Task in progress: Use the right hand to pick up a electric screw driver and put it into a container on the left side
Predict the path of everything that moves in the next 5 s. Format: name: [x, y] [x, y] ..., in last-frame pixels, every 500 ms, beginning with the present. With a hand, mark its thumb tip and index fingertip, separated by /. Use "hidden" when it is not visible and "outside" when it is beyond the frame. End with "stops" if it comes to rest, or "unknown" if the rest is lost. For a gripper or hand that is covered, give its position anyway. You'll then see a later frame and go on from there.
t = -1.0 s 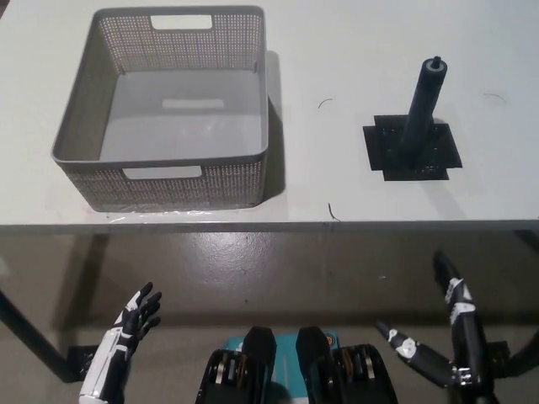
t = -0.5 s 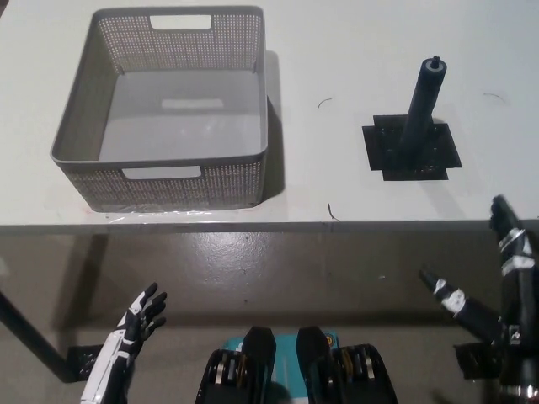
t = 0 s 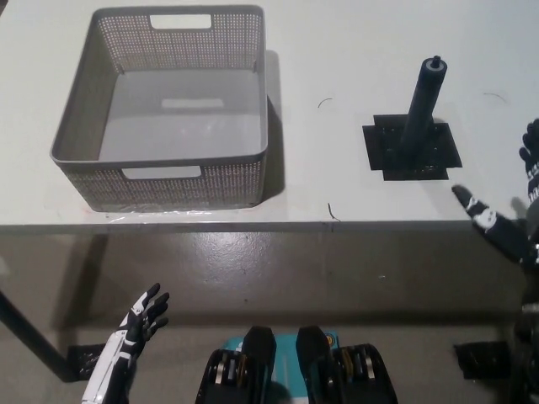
black electric screwdriver: [423, 109] [423, 109] [423, 109] [423, 109] [423, 109] [423, 109] [435, 126] [433, 114] [382, 29] [282, 11] [224, 45]
left robot hand: [141, 315]/[158, 284] [141, 315]/[158, 284] [140, 314]/[157, 283] [139, 313]/[157, 282] [139, 310]/[158, 279] [139, 307]/[159, 276] [136, 297]/[158, 266] [135, 295]/[157, 263] [134, 300]/[156, 268] [141, 311]/[162, 282] [149, 311]/[171, 281]
right robot hand: [455, 188]/[537, 120] [440, 133]/[505, 85] [427, 120]/[479, 89] [413, 110]/[460, 88] [399, 97]/[446, 85] [388, 92]/[440, 88] [415, 110]/[424, 93] [410, 98]/[420, 80] [355, 22]/[375, 13] [251, 1]/[270, 0] [197, 29]/[212, 12]

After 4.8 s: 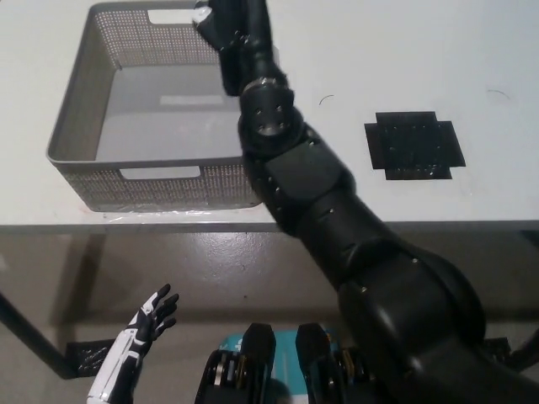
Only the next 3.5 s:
black electric screwdriver: [227, 27] [220, 72] [224, 91] [191, 140] [180, 151] [179, 151] [176, 153] [172, 156]
left robot hand: [148, 314]/[169, 284] [151, 306]/[174, 275] [156, 303]/[179, 273] [163, 303]/[184, 273] [166, 306]/[187, 276] [163, 314]/[183, 285] [158, 323]/[178, 293] [154, 327]/[175, 297]
right robot hand: [198, 10]/[212, 0] [195, 57]/[212, 30] [202, 80]/[217, 51] [175, 78]/[217, 39] [176, 48]/[231, 7] [271, 87]/[332, 34] [365, 206]/[426, 145] [403, 332]/[458, 274]

